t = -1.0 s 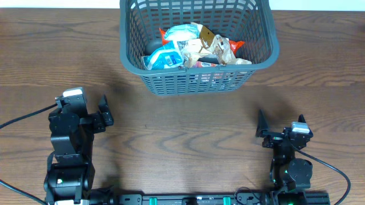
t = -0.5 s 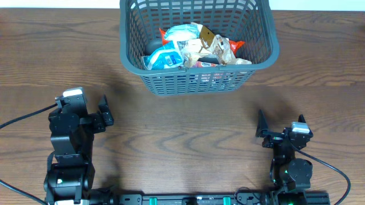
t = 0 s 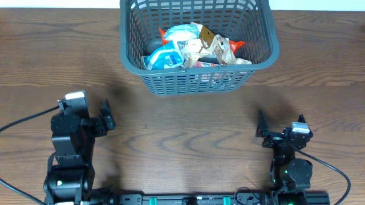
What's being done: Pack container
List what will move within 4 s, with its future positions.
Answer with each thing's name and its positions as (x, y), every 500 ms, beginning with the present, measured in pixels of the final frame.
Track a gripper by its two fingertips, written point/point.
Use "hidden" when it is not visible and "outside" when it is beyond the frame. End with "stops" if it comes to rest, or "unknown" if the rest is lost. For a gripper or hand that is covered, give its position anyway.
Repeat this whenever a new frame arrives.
robot's left gripper: (74, 107)/(107, 103) (80, 97)/(114, 98) (87, 106)/(120, 109) (92, 111)/(124, 114) (93, 115)/(124, 118) stops

